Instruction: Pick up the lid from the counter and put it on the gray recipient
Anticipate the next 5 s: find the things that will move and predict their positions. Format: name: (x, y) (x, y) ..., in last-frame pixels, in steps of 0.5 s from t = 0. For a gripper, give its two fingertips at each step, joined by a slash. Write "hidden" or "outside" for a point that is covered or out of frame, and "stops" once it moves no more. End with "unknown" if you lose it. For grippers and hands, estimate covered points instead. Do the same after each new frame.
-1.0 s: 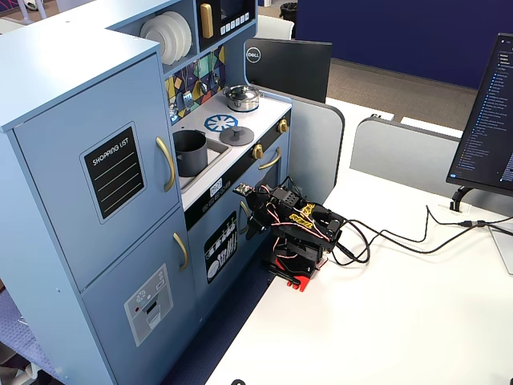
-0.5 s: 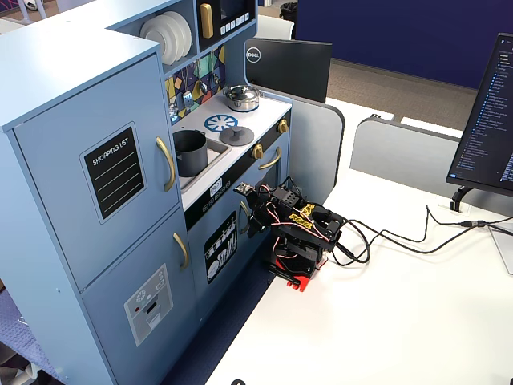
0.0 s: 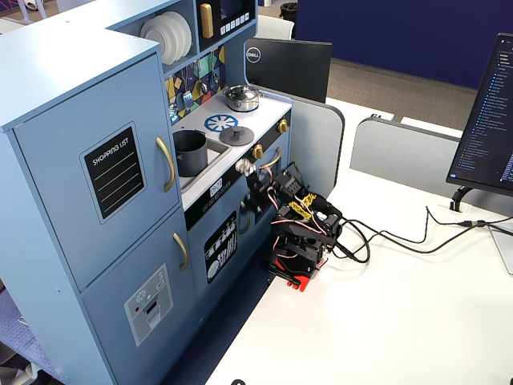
gray round lid: (236, 136) (236, 136) (236, 136) (236, 135) (235, 135) (235, 135) (227, 112) (197, 121) (191, 133) (189, 139) (188, 140)
black robot gripper: (256, 224)/(258, 221) (248, 153)/(253, 150) (236, 143)/(248, 139) (231, 138)/(244, 134) (230, 135)/(240, 132) (230, 132)/(236, 130) (220, 108)/(226, 107) (190, 119)/(194, 115) (183, 131)/(187, 128) (175, 137)/(181, 129) (174, 141)/(179, 130)

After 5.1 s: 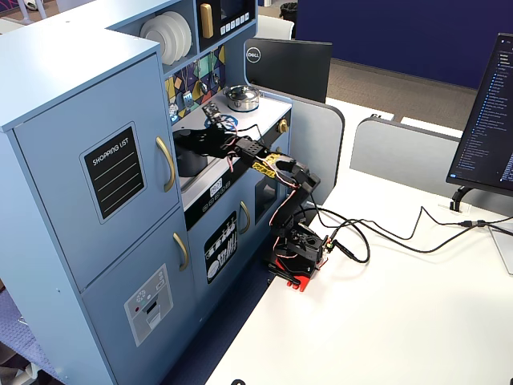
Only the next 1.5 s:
black robot gripper: (174, 141)/(179, 131) (215, 181)/(222, 174) (238, 214)/(244, 209) (248, 237)/(250, 234)

